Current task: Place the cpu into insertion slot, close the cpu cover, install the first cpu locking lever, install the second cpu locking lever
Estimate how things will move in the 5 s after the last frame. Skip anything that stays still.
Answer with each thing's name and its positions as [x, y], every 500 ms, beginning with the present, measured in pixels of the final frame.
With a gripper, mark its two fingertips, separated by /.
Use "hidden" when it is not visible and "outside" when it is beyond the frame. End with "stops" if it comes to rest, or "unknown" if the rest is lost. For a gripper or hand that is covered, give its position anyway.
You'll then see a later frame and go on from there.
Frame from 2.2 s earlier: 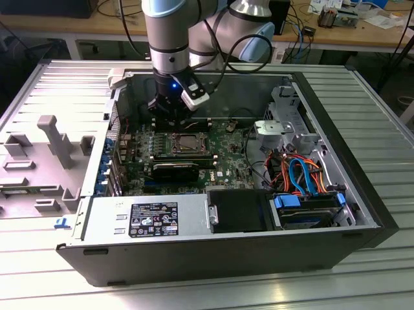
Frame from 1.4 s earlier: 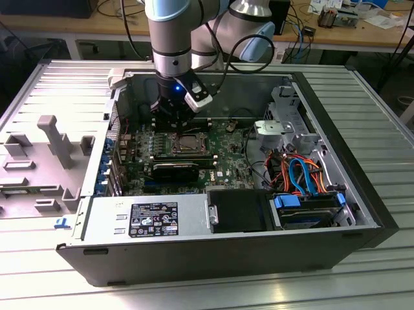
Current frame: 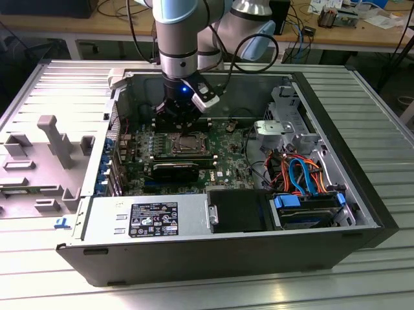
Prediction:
gripper: [185, 134]/[184, 134] [186, 134]/[186, 134] [190, 134]/[190, 134] [194, 134]/[194, 134] [195, 132]/[194, 132] [195, 128]/[194, 128] [195, 129]/[195, 129] [196, 133]/[195, 133] [197, 134]/[197, 134] [198, 131]/[197, 131] [198, 130]/[197, 130]

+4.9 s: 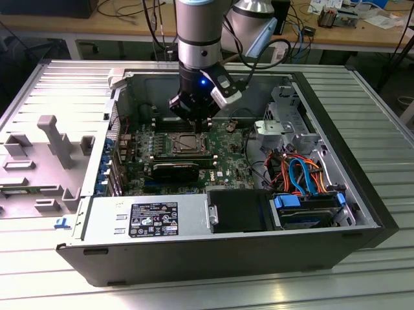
gripper: [198, 131]/[197, 131] [198, 130]/[197, 130] [198, 130]/[197, 130] [198, 130]/[197, 130] [198, 131]/[198, 131] [198, 135]/[198, 135] [198, 136]/[198, 136] [198, 134]/[198, 134] [198, 133]/[198, 133] [198, 137]/[197, 137] [194, 138]/[194, 138]

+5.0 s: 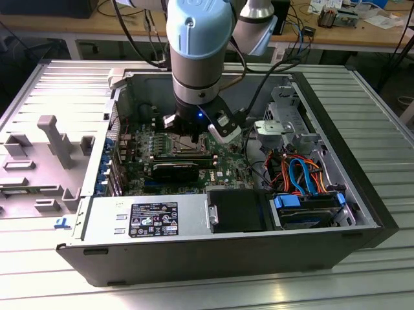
gripper: [194, 138]/[194, 138] [191, 141]/[191, 141] [189, 143]/[189, 143] [185, 145]/[184, 145] [179, 148]/[178, 148] [174, 150]/[173, 150] [171, 152]/[171, 152] stops

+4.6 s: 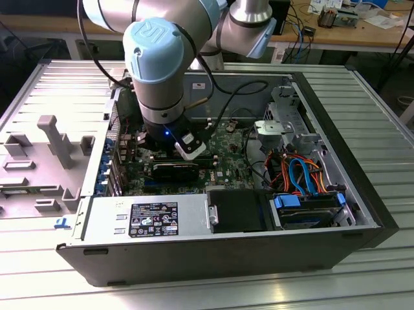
gripper: [171, 154]/[170, 154] [170, 151]/[170, 151] [172, 148]/[172, 148] [177, 145]/[177, 145] [184, 144]/[184, 144] [189, 137]/[189, 137] [189, 137]/[189, 137] [189, 139]/[189, 139] stops

